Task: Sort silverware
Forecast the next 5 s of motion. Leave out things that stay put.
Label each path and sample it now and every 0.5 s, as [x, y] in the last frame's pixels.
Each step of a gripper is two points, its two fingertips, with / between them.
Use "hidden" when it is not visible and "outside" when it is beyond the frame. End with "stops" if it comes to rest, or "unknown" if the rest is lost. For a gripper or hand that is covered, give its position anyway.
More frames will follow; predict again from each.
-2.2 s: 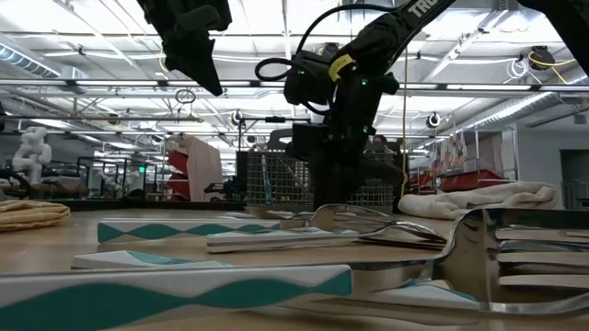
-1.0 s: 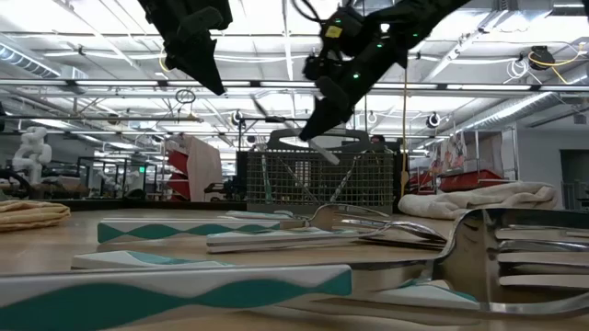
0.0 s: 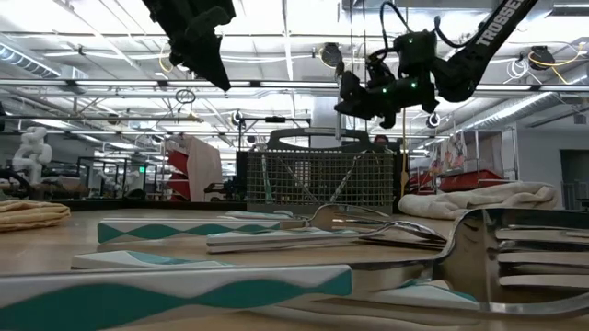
knife with teal-white handle: [339, 99] [341, 114] [339, 147] [337, 174] stops
robot's left gripper: [228, 89]/[228, 89] [228, 89]/[228, 89] [228, 89]/[228, 89] [231, 87]/[231, 87] [234, 85]/[234, 84] [241, 78]/[242, 78] [227, 9]/[227, 8] [199, 23]/[200, 22] [192, 32]/[193, 32] stops
robot's right gripper: [337, 109]/[337, 109] [337, 124]/[338, 125] [337, 124]/[342, 126] [343, 50]/[348, 55] outside outside outside [380, 89]/[378, 102] [579, 124]/[578, 138] outside outside

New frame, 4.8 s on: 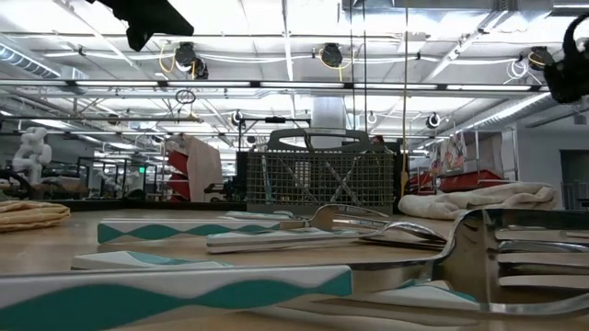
fork with teal-white handle: hidden hidden hidden [394, 120] [352, 107] [310, 94] [283, 114] [278, 124] [271, 131] [262, 152] [260, 167]
robot's left gripper: [193, 33]/[193, 32] [192, 33]/[193, 33] [193, 36]/[193, 35] [192, 47]/[192, 46] [191, 50]/[191, 49] [188, 54]/[189, 54] [179, 67]/[179, 67] [176, 70]/[176, 70] stops
robot's right gripper: outside outside outside [396, 129]/[396, 129] [325, 61]/[325, 61] [318, 71]/[318, 71] [290, 111]/[290, 111] [286, 117]/[286, 117] [278, 115]/[278, 115] [273, 124]/[273, 124] [277, 129]/[272, 127]

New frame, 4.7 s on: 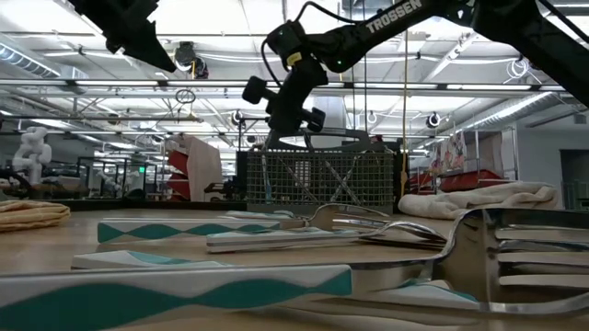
fork with teal-white handle: [243, 226] [243, 226] [243, 226] [243, 226] [243, 226] [243, 226] [243, 226] [244, 226] [247, 216] [261, 127] [272, 23]
robot's left gripper: [175, 70]/[175, 70] [176, 69]/[176, 69] [194, 45]/[195, 44] [208, 72]/[206, 62] [218, 114]/[221, 93] [225, 189]/[231, 179] [241, 192]/[247, 184] [257, 229]/[263, 228] [254, 264]/[256, 265] [298, 131]/[300, 129] outside
robot's right gripper: [273, 125]/[273, 124] [279, 131]/[271, 126] [309, 43]/[307, 34] outside [413, 1]/[415, 2] [415, 42]/[416, 41] [409, 41]/[410, 41] [407, 40]/[408, 40] [407, 40]/[409, 40] [403, 32]/[405, 32] outside

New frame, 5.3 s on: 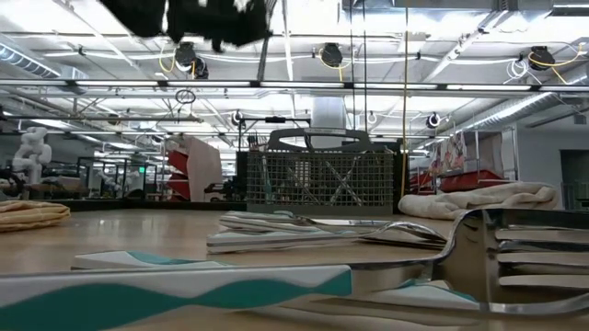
fork with teal-white handle: [266, 33] [261, 79] [266, 116] [269, 141] [273, 160] stops
robot's left gripper: [269, 30]/[270, 29] [265, 84]/[266, 83] [270, 111]/[271, 111] [273, 132]/[275, 130] [274, 126]/[276, 125] [258, 55]/[258, 51] outside outside outside outside outside
robot's right gripper: outside outside outside outside outside outside/[404, 2] [389, 1]/[385, 11] outside outside [459, 68]/[381, 101] [490, 202]/[397, 207]

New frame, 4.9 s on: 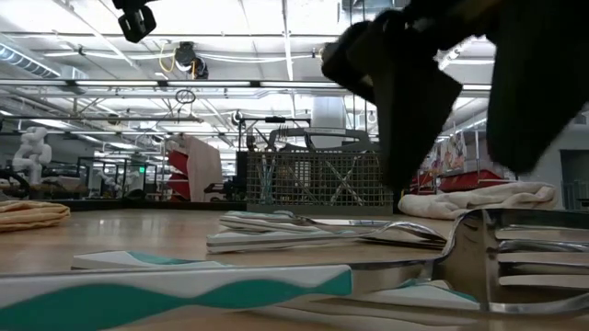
fork with teal-white handle: [299, 280] [299, 287] [332, 57] hidden [323, 46] [293, 94] [278, 136] [271, 155] [269, 160] [268, 163] [267, 165]
robot's left gripper: outside outside outside [175, 3]/outside [176, 20]/[175, 12] [175, 28]/[174, 21] [173, 43]/[173, 36] [175, 47]/[175, 41] stops
robot's right gripper: [487, 170]/[390, 184] [476, 292]/[441, 277] [416, 123]/[416, 123] outside [356, 31]/[356, 31] [305, 68]/[305, 68] [291, 104]/[291, 104] [288, 111]/[280, 104] [313, 53]/[309, 38] outside [364, 64]/[332, 74]

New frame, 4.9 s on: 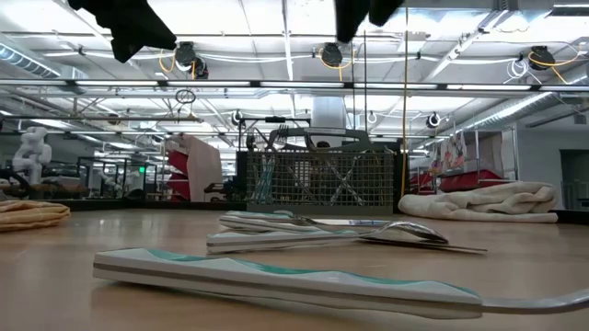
spoon with teal-white handle: [327, 236] [327, 236] [329, 237] [341, 223] [350, 141] [359, 58] [357, 79] [353, 126] [349, 164] [347, 168] [347, 170]
robot's left gripper: [175, 47]/[175, 42] [174, 49]/[174, 43] [164, 61]/[163, 55] [164, 61]/[163, 56] [164, 61]/[164, 55] [164, 62]/[164, 57] [166, 65]/[167, 61] [164, 69]/[164, 65] [159, 75]/[160, 71] stops
robot's right gripper: [369, 29]/[342, 41] [315, 158]/[286, 156] [364, 283]/[332, 264] [348, 273]/[348, 273] [330, 107]/[330, 107] [357, 45]/[357, 45] [373, 59]/[373, 59] [373, 97]/[373, 97] [374, 126]/[374, 126] [367, 138]/[363, 136] [365, 122]/[352, 112]

